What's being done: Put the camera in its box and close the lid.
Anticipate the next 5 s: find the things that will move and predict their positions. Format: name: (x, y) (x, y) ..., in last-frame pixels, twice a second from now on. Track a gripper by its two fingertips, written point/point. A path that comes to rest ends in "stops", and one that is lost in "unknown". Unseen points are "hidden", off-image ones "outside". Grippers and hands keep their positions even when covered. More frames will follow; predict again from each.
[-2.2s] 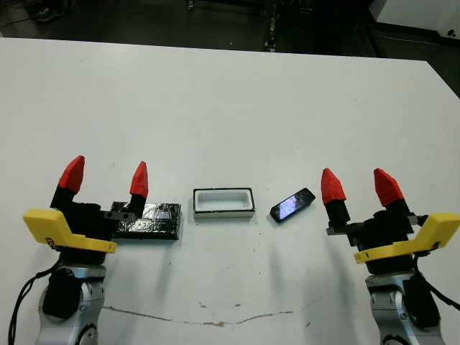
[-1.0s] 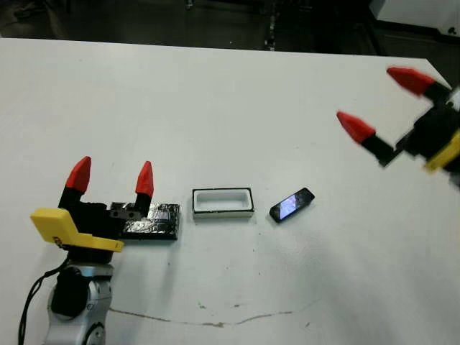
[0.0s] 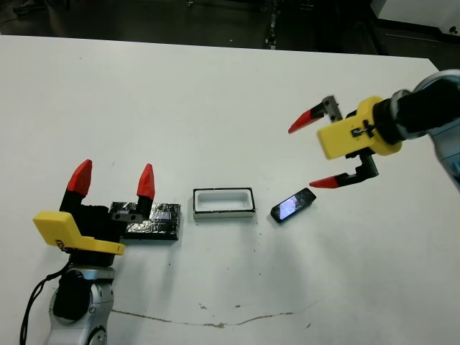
small black camera: (293, 205) (293, 205) (293, 205) (293, 205) (293, 205) (293, 205) (293, 205) (293, 205) (291, 204) (291, 194) (294, 169)
left gripper: (90, 160)/(149, 164) (92, 161)/(151, 165) (92, 160)/(152, 163) (95, 161)/(154, 165) (94, 164)/(154, 168) stops
right gripper: (309, 185)/(289, 132) (305, 201)/(280, 157) (291, 206)/(277, 181) (296, 213)/(277, 188) (303, 217)/(272, 180) (304, 224)/(273, 185) (304, 232)/(273, 196) (296, 227)/(274, 200) (287, 218)/(275, 200) (285, 205)/(276, 191) (284, 179)/(280, 163)

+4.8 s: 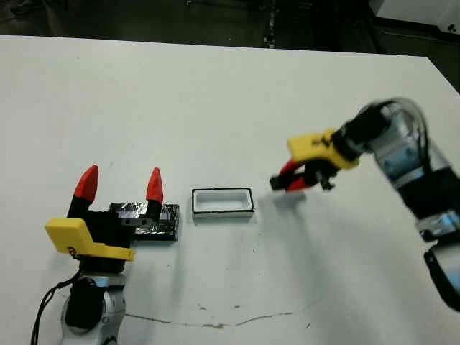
small black camera: (294, 180) (295, 153) (261, 162) (243, 167) (232, 175) (225, 182) (223, 188) (225, 192) (227, 194) (226, 196) (224, 198)
right gripper: (285, 190)/(278, 177) (283, 162)/(282, 143) (251, 170)/(250, 150) (232, 174)/(231, 155) (221, 183)/(221, 164) (213, 190)/(214, 171) (212, 196)/(212, 177) (214, 200)/(214, 182) (216, 203)/(216, 184) (219, 205)/(218, 184) (226, 206)/(225, 179)

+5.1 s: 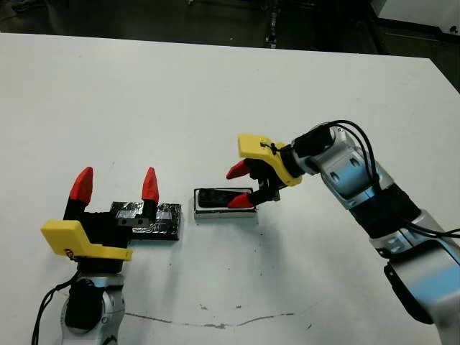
left gripper: (91, 167)/(152, 167) (92, 167)/(153, 168) (93, 167)/(154, 168) (91, 165)/(152, 168) (88, 163)/(150, 167) (83, 150)/(147, 164) (114, 137)/(139, 184) (147, 157)/(138, 213) (157, 186)/(141, 233) (154, 197)/(137, 245) (154, 197)/(137, 246)
right gripper: (228, 206)/(226, 178) (234, 213)/(230, 172) (257, 162)/(259, 116) (291, 169)/(296, 141) (325, 177)/(333, 165) (346, 181)/(353, 180) (347, 181)/(351, 180) (349, 182)/(353, 181) (351, 184)/(355, 183) (349, 186)/(353, 185) (347, 186)/(352, 185)

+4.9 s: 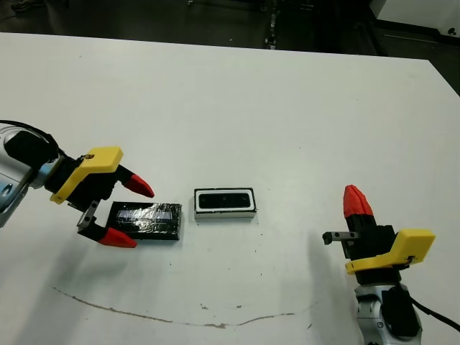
glossy black box lid: (143, 221) (143, 221) (143, 221) (143, 221) (143, 221) (143, 222) (144, 215) (160, 199) (186, 195) (197, 195) (203, 195)
left gripper: (154, 196)/(137, 245) (153, 201)/(137, 249) (158, 204)/(143, 251) (161, 204)/(149, 250) (160, 205)/(154, 247) (158, 206)/(157, 243) (156, 199)/(158, 230) (169, 182)/(173, 213) (193, 178)/(198, 209) (204, 179)/(209, 210) (211, 179)/(216, 209)
right gripper: (348, 186)/(352, 185) (346, 186)/(350, 185) (345, 187)/(349, 187) (344, 189)/(348, 188) (344, 190)/(348, 189) (344, 190)/(348, 190) (343, 191)/(347, 190) (340, 190)/(345, 190) stops

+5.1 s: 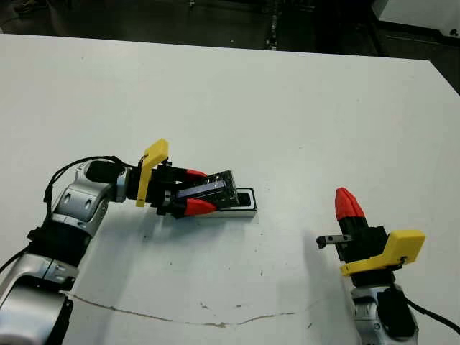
glossy black box lid: (203, 194) (202, 188) (194, 157) (194, 165) (193, 173) (193, 180) (195, 186) (198, 192) (199, 195) (201, 196) (209, 197)
left gripper: (211, 178)/(216, 208) (208, 171)/(215, 202) (198, 139)/(208, 170) (199, 148)/(207, 178) (199, 157)/(207, 185) (199, 165)/(207, 192) (201, 171)/(209, 198) (203, 177)/(210, 205) (205, 179)/(212, 208) (207, 180)/(214, 209) (215, 181)/(225, 210)

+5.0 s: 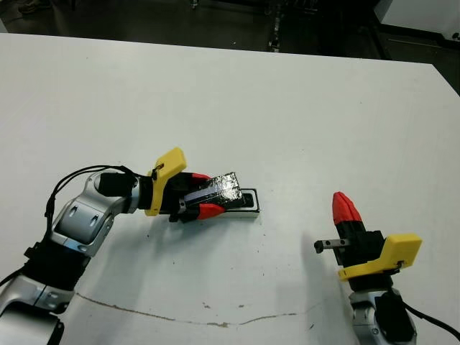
glossy black box lid: (209, 197) (214, 198) (215, 199) (221, 199) (227, 201) (232, 203) (229, 203) (226, 203) stops
left gripper: (215, 181)/(225, 210) (219, 182)/(227, 213) (223, 183)/(229, 215) (229, 184)/(234, 215) (234, 186)/(238, 217) (239, 188)/(242, 219) (217, 185)/(223, 221) (194, 182)/(204, 223) (169, 175)/(184, 212) (139, 161)/(164, 183) (109, 147)/(144, 154)
right gripper: (336, 193)/(340, 192) (335, 193)/(339, 193) (335, 194)/(339, 193) (334, 195)/(339, 194) (334, 195)/(339, 194) (334, 196)/(339, 195) (334, 196)/(339, 196) (334, 197)/(339, 196) (335, 195)/(340, 194) (338, 187)/(342, 186) (341, 180)/(345, 179)

